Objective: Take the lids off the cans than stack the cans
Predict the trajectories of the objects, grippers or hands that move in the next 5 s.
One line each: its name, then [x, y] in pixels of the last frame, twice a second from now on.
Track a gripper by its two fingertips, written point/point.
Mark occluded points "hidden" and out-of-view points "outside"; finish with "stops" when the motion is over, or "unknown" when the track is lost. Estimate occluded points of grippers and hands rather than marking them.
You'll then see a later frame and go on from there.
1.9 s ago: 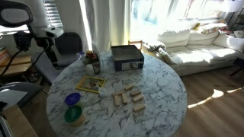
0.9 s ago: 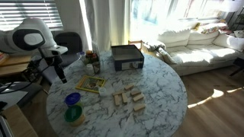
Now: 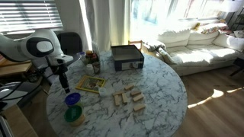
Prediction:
blue plastic lid: [72, 99] [72, 99] [72, 99] [73, 99] [77, 98] [77, 97] [76, 93] [68, 85] [61, 86] [63, 92] [65, 99]
gripper: [69, 92]/[68, 87] [72, 96]/[71, 91] [74, 97]/[73, 92] [76, 97]/[75, 95] [77, 94]/[77, 93] [77, 92]/[77, 92] [77, 89]/[77, 89] [68, 79]/[68, 79] [60, 81]/[59, 80] [62, 87]/[62, 87] [63, 91]/[62, 89]

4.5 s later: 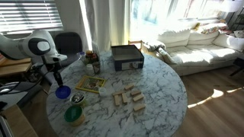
blue plastic lid: [63, 92] [65, 100] stops
green plastic lid: [73, 113] [73, 113] [73, 113] [73, 113] [73, 113] [73, 113] [73, 113] [75, 113] [79, 114] [80, 117] [79, 120]
yellow can: [75, 116] [75, 116] [75, 116] [75, 116] [75, 116] [75, 116] [75, 116] [77, 116] [81, 119] [82, 120] [80, 122]
gripper: [62, 88]/[62, 87] [63, 91]/[62, 89] [69, 85]/[67, 80] [72, 85]/[70, 81] [78, 94]/[80, 87] [78, 106]/[85, 96] [77, 110]/[87, 100] [80, 112]/[87, 105] [84, 109]/[84, 109] [84, 108]/[85, 108] [86, 109]/[92, 103]

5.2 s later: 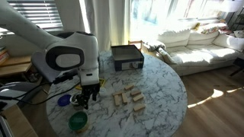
green plastic lid: [78, 121] [78, 121] [78, 121] [79, 122] [80, 124] [89, 122] [90, 121] [90, 121] stops
gripper: [87, 109]/[94, 101] [84, 114]/[96, 104] [84, 121]/[98, 112] [83, 124]/[95, 118] [89, 123]/[91, 121] [92, 120]/[92, 120] [93, 118]/[94, 117] [89, 119]/[98, 115] [89, 120]/[98, 115] stops

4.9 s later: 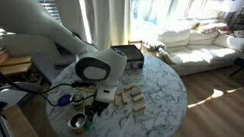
green plastic lid: [88, 122] [88, 122] [88, 122] [88, 121] [88, 121] [88, 121] [88, 121] [88, 121] [90, 116] [91, 111] [88, 100]
yellow can: [78, 123] [78, 123] [78, 123] [78, 123] [78, 123] [78, 123] [78, 123] [76, 125] [73, 129] [70, 133] [69, 134]
gripper: [90, 121]/[98, 116] [90, 122]/[98, 117] [86, 121]/[100, 114] [86, 119]/[95, 115] [86, 118]/[93, 115] [81, 120]/[96, 113] [79, 122]/[91, 116] [84, 120]/[87, 119] [86, 118]/[87, 117] [89, 112]/[91, 111] [86, 98]/[87, 96]

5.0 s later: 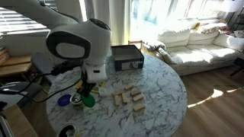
green plastic lid: [88, 100] [73, 87] [63, 83] [58, 86] [54, 89] [59, 91] [65, 94] [66, 95] stops
gripper: [86, 98]/[87, 96] [70, 86]/[71, 85] [61, 82]/[61, 81] [58, 85]/[58, 83] [51, 91]/[51, 89] [58, 91]/[58, 90] [64, 95]/[64, 94] [64, 96]/[64, 94] [65, 99]/[62, 91] [63, 99]/[58, 87] [64, 94]/[59, 83]

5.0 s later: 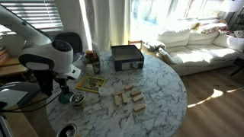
yellow can: [69, 134] [69, 134] [69, 134] [69, 134] [69, 134] [69, 134] [69, 134] [69, 134] [71, 132] [74, 128] [75, 115]
gripper: [64, 94]/[59, 83] [72, 82]/[67, 71] [73, 77]/[74, 66] [64, 88]/[69, 77] [63, 108]/[68, 96] [60, 116]/[69, 103] [63, 125]/[73, 111] [67, 129]/[77, 114] [72, 128]/[77, 120] [76, 122]/[77, 120] [78, 110]/[78, 108]

